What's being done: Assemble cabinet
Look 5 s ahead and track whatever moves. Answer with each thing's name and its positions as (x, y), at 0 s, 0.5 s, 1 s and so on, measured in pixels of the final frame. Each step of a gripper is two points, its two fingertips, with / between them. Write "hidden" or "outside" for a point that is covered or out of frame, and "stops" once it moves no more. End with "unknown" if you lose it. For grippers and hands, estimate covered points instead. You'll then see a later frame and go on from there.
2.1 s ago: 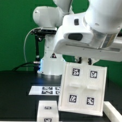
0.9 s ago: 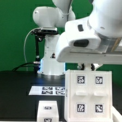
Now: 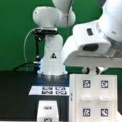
white cabinet body with doors: (93, 100) (95, 102) stops
gripper: (87, 73)/(94, 73) (87, 75)/(98, 75) (79, 74)/(104, 74) (77, 58)/(104, 62) (65, 61)/(92, 62) (57, 67)/(84, 66) (41, 82)/(68, 80) (36, 88)/(63, 87) (35, 92)/(61, 91) (32, 106)/(58, 105) (32, 111)/(58, 111)

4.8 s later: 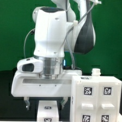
white cabinet top block: (48, 113) (47, 113) (43, 103) (40, 86) (44, 78) (68, 64) (84, 59) (93, 60) (96, 62) (99, 64) (99, 68)
gripper: (32, 111)/(58, 110) (36, 111)/(54, 111) (35, 107)/(53, 107) (31, 79)/(51, 79) (36, 73)/(56, 74) (52, 64)/(71, 64) (74, 56)/(93, 57) (79, 58)/(97, 59) (80, 62)/(99, 63) (85, 63)/(104, 64) (85, 67)/(103, 69)

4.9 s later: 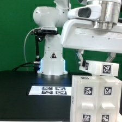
white cabinet top block: (99, 68) (99, 69) (99, 69) (98, 69) (98, 69) (97, 69) (96, 69) (98, 69) stops
gripper: (85, 67)/(103, 68) (84, 67)/(103, 69) (81, 64)/(109, 66) (83, 67)/(109, 69) (86, 67)/(106, 69) (86, 67)/(108, 69) (87, 67)/(107, 70) (92, 67)/(103, 70) (96, 68)/(96, 71) (96, 62)/(103, 65) (94, 58)/(115, 59)

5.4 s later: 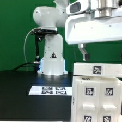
gripper: (89, 61)/(120, 59) (89, 60)/(118, 58) (91, 61)/(110, 59) (93, 69)/(105, 66) (92, 69)/(104, 68) (88, 69)/(109, 69) (87, 69)/(109, 70) (89, 69)/(104, 71) (92, 69)/(100, 71) (89, 64)/(106, 66) (87, 60)/(115, 61)

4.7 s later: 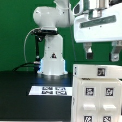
white cabinet body with doors: (97, 103) (97, 103) (97, 103) (97, 103) (97, 103) (96, 103) (95, 103) (94, 103) (94, 103) (94, 102) (97, 102)
white cabinet top block: (98, 71) (98, 71) (98, 71) (98, 71) (98, 71) (97, 72) (96, 72) (96, 73) (94, 73) (94, 73) (99, 73)
gripper: (91, 59)/(113, 60) (87, 61)/(119, 61) (88, 62)/(118, 61) (95, 64)/(113, 62) (101, 68)/(101, 64) (95, 73)/(94, 68) (89, 72)/(97, 70) (84, 72)/(102, 71) (84, 71)/(106, 72) (87, 71)/(107, 73) (96, 72)/(107, 74)

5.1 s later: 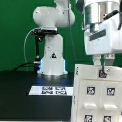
white cabinet top block: (100, 73) (99, 73) (98, 73) (98, 73) (98, 73) (98, 73) (98, 73) (98, 73) (96, 73) (98, 73) (100, 73)
gripper: (99, 72)/(107, 73) (97, 70)/(108, 73) (94, 66)/(118, 67) (93, 63)/outside (92, 63)/(120, 63) (92, 62)/(112, 62) (101, 65)/(103, 62) (97, 72)/(102, 68) (96, 73)/(103, 71) (92, 72)/(106, 72) (87, 70)/(109, 73)

